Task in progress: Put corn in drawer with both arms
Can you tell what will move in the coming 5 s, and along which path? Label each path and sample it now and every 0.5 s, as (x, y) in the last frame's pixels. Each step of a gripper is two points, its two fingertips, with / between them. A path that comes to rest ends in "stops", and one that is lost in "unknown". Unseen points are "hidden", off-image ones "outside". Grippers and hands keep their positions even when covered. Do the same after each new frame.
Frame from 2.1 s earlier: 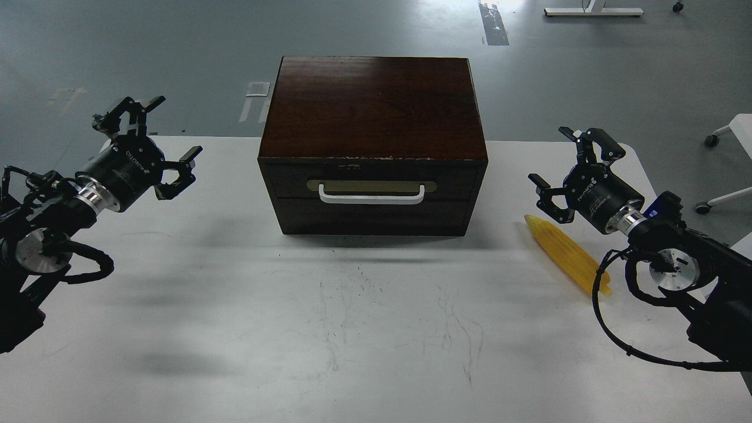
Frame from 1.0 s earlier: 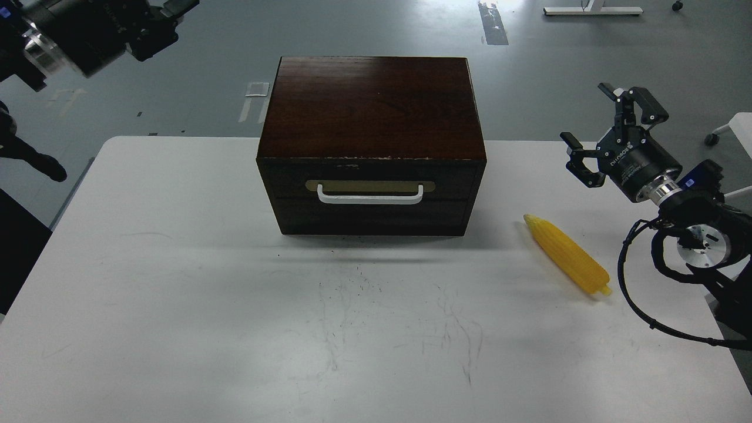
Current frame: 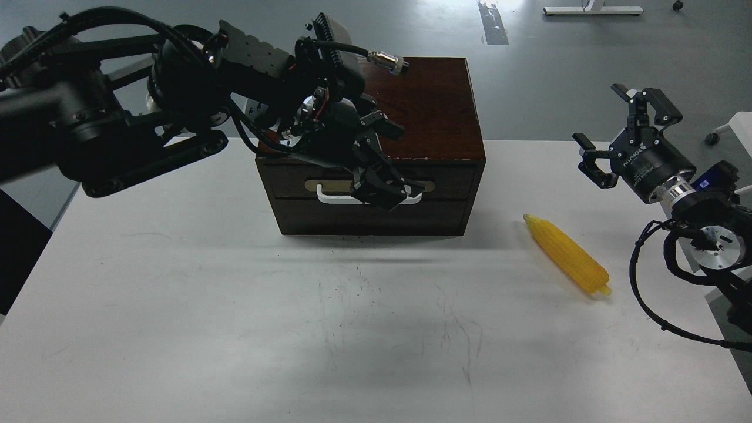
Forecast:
dark wooden drawer with white handle: (371, 183) (371, 183) (371, 183) (371, 183) (372, 184) (373, 188) (374, 194) (373, 205) stops
robot's left gripper: (420, 196)/(403, 142) (397, 229)/(389, 175) (383, 235)/(376, 183) (377, 237)/(369, 186) (374, 242)/(367, 192) (381, 256)/(377, 204) (385, 287)/(387, 232) (391, 323)/(400, 263) (396, 321)/(407, 259) (495, 203)/(464, 169) outside/(328, 40)
robot's right gripper: (618, 88)/(580, 133) (618, 89)/(580, 134) (618, 90)/(580, 135) (619, 91)/(581, 135) (619, 92)/(581, 137) (629, 91)/(590, 136) (630, 93)/(591, 137) (631, 94)/(592, 138) (637, 92)/(598, 137) (643, 91)/(603, 135) (671, 83)/(628, 129)

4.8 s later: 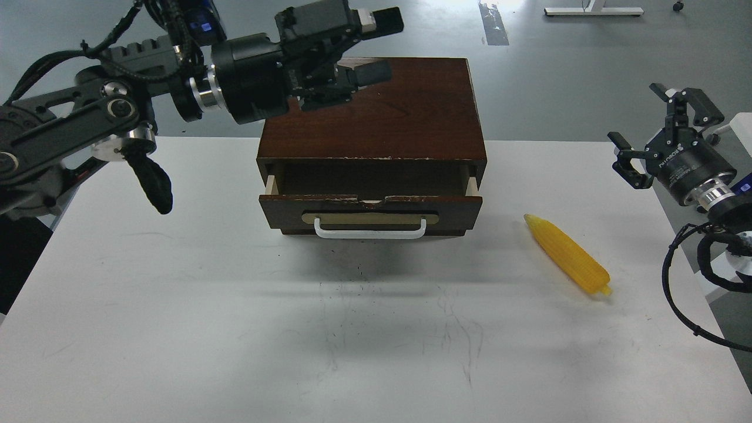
yellow corn cob: (568, 255) (568, 255) (568, 255) (568, 255) (568, 255) (568, 255) (566, 255) (556, 261) (560, 196) (504, 103) (410, 122)
robot's left gripper: (389, 2)/(385, 55) (208, 1)/(244, 59) (169, 23)/(210, 76) (173, 22)/(213, 76) (175, 22)/(215, 76) (176, 22)/(216, 76) (180, 22)/(220, 76) (181, 22)/(221, 76) (183, 22)/(223, 76) (185, 20)/(225, 74) (181, 14)/(223, 69)
robot's right gripper: (658, 87)/(617, 132) (678, 77)/(648, 127) (614, 130)/(631, 158) (576, 225)/(613, 220) (559, 249)/(594, 238) (558, 255)/(594, 245) (544, 263)/(577, 252) (542, 265)/(554, 260) (557, 213)/(566, 210) (496, 98)/(506, 88) (405, 137)/(410, 121)

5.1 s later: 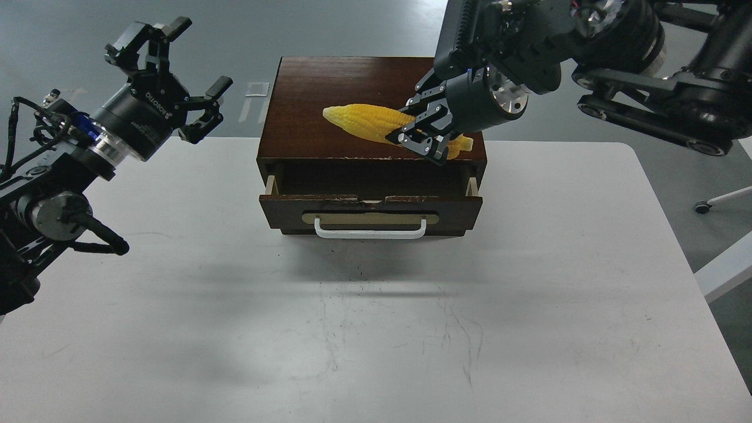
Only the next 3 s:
yellow corn cob: (395, 128) (361, 154) (365, 169) (364, 182) stops
robot's left gripper: (182, 15)/(223, 70) (179, 15)/(220, 69) (177, 13)/(219, 69) (178, 14)/(219, 69) (178, 14)/(220, 69) (183, 15)/(224, 70) (191, 33)/(230, 86)
robot's right gripper: (395, 141)/(399, 124) (367, 165)/(367, 148) (374, 185)/(375, 157) (376, 194)/(377, 154) (378, 141)/(394, 88) (480, 34)/(505, 52) (568, 72)/(553, 116)

